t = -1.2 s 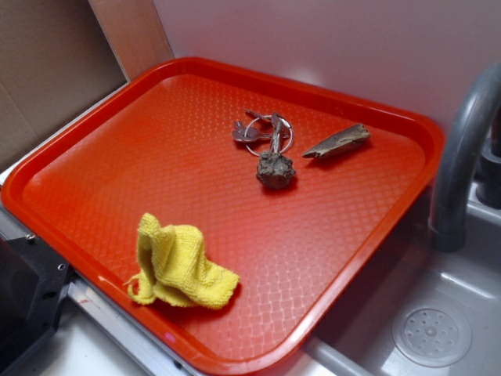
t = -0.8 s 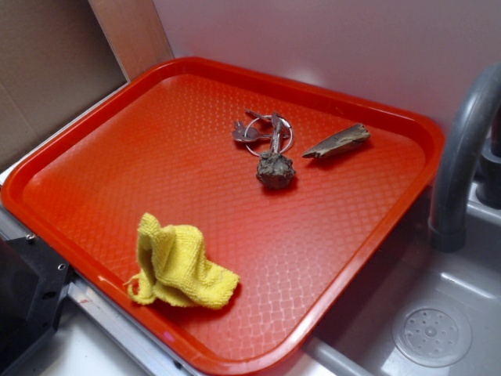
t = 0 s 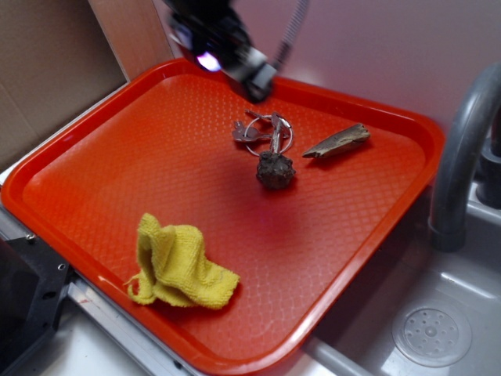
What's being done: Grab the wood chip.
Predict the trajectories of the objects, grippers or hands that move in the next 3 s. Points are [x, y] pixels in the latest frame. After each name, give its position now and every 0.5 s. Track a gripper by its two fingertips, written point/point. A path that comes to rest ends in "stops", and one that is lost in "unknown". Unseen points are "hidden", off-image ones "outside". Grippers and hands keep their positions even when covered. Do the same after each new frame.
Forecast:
brown wood chip: [339, 142] [339, 142] [341, 144] [342, 146] [308, 139] [183, 37] [88, 8]
robot's right gripper: [225, 63]/[262, 88] [282, 114]/[331, 135] [321, 140]/[367, 165] [340, 148]/[373, 169] [317, 134]/[339, 150] [181, 29]/[203, 39] [91, 9]/[110, 17]

